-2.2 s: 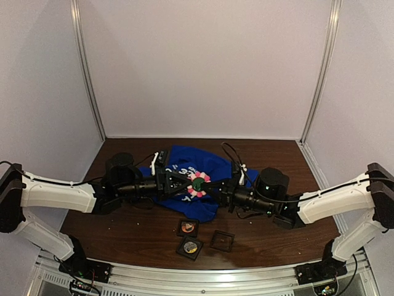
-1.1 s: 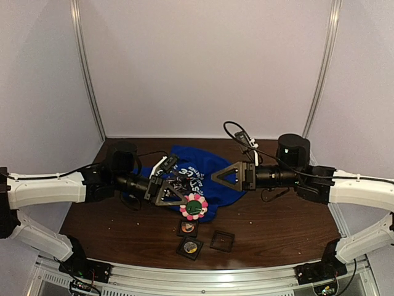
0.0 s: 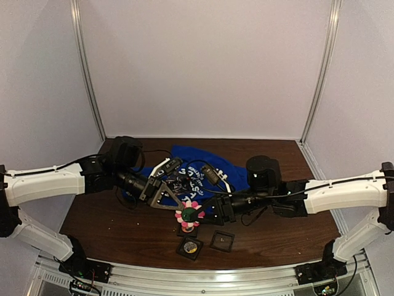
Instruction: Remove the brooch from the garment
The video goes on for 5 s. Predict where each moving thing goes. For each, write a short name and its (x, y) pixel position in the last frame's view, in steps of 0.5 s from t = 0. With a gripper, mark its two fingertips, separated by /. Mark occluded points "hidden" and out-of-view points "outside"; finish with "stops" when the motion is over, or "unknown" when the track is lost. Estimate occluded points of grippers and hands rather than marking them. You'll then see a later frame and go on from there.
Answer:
pink flower brooch with green centre: (190, 215) (190, 215) (190, 215) (192, 199) (195, 181) (196, 169) (196, 169) (197, 169) (197, 167) (197, 172) (198, 177)
left gripper: (183, 208)/(182, 208) (183, 208)/(182, 208) (183, 208)/(182, 208) (186, 198)/(184, 199) (188, 187)/(187, 189) (191, 178)/(189, 181) (192, 174)/(190, 178) (193, 172)/(191, 176) (193, 171)/(191, 174) (193, 175)/(191, 177) (193, 179)/(191, 181)
right gripper: (191, 216)/(194, 220) (189, 215)/(192, 218) (188, 214)/(190, 217) (190, 198)/(193, 201) (193, 181)/(195, 184) (195, 168)/(197, 171) (195, 168)/(197, 171) (196, 168)/(197, 172) (199, 168)/(201, 173) (196, 173)/(204, 174) (192, 178)/(202, 175)

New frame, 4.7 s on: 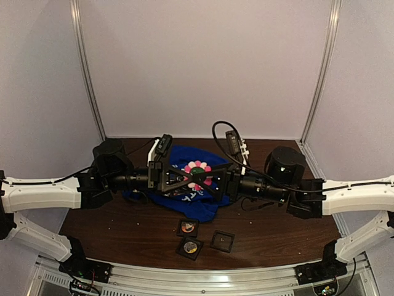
pink flower brooch with green centre: (198, 175) (198, 178) (197, 178) (197, 180) (197, 184) (196, 191) (195, 195) (195, 195) (195, 195) (195, 195) (196, 189)
left gripper: (193, 178)/(191, 180) (193, 180)/(191, 182) (193, 180)/(191, 182) (193, 182)/(191, 184) (192, 187)/(191, 189) (191, 194)/(190, 195) (191, 199)/(190, 199) (191, 199)/(190, 199) (191, 198)/(189, 199) (190, 198)/(188, 199) (186, 188)/(183, 192)
right gripper: (192, 176)/(203, 173) (191, 180)/(201, 176) (193, 180)/(201, 177) (196, 182)/(202, 177) (198, 185)/(204, 179) (198, 188)/(202, 187) (197, 191)/(200, 194) (195, 195)/(198, 196) (195, 196)/(197, 197) (195, 195)/(197, 196) (196, 189)/(198, 191)

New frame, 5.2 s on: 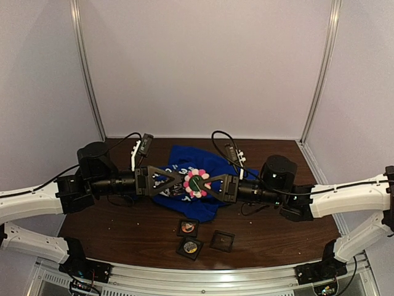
pink flower brooch with green centre: (197, 183) (193, 173) (190, 176) (189, 176) (190, 176) (190, 175) (190, 175) (191, 175) (191, 175) (190, 179) (189, 183)
left gripper: (181, 178)/(178, 186) (190, 180)/(186, 185) (190, 177)/(188, 181) (190, 176)/(188, 180) (190, 177)/(188, 180) (190, 177)/(188, 181) (190, 178)/(188, 181) (191, 178)/(189, 180) (191, 178)/(189, 180) (190, 182)/(188, 184) (189, 186)/(187, 187)
right gripper: (198, 183)/(199, 186) (194, 173)/(196, 176) (191, 177)/(193, 179) (191, 177)/(192, 179) (192, 177)/(193, 179) (192, 176)/(194, 179) (193, 176)/(194, 179) (193, 176)/(194, 179) (193, 178)/(195, 180) (198, 188)/(206, 183) (200, 196)/(210, 186)

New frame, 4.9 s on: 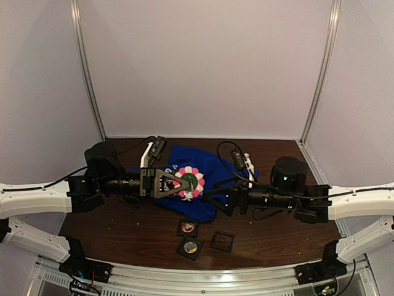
pink flower brooch with green centre: (189, 182) (188, 187) (187, 186) (187, 186) (186, 187) (186, 187) (185, 186) (185, 186) (186, 188) (186, 190) (186, 191)
left gripper: (189, 184)/(187, 186) (188, 189)/(187, 191) (187, 189)/(186, 190) (187, 188)/(185, 189) (187, 190)/(185, 191) (187, 190)/(185, 192) (186, 191)/(184, 191) (186, 191)/(184, 192) (187, 193)/(185, 193) (188, 195)/(186, 196) (187, 196)/(185, 197)
right gripper: (203, 196)/(214, 185) (193, 194)/(200, 191) (187, 192)/(191, 192) (188, 191)/(190, 191) (188, 191)/(190, 192) (188, 192)/(191, 192) (194, 193)/(199, 187) (193, 202)/(203, 190) (191, 208)/(202, 193) stops

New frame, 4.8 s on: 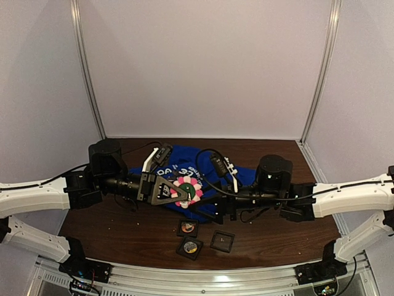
right gripper: (189, 207)/(203, 191) (194, 204)/(203, 192) (190, 208)/(203, 193) (185, 208)/(200, 192) (182, 202)/(196, 193) (182, 199)/(191, 196) (182, 197)/(187, 197) (182, 198)/(186, 198) stops

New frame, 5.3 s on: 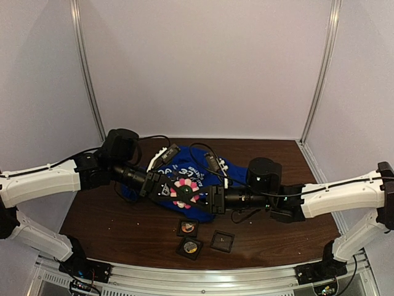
left gripper: (183, 199)/(182, 199) (183, 198)/(182, 198) (182, 199)/(181, 199) (181, 200)/(180, 200) (181, 202)/(179, 201) (180, 204)/(179, 203) stops

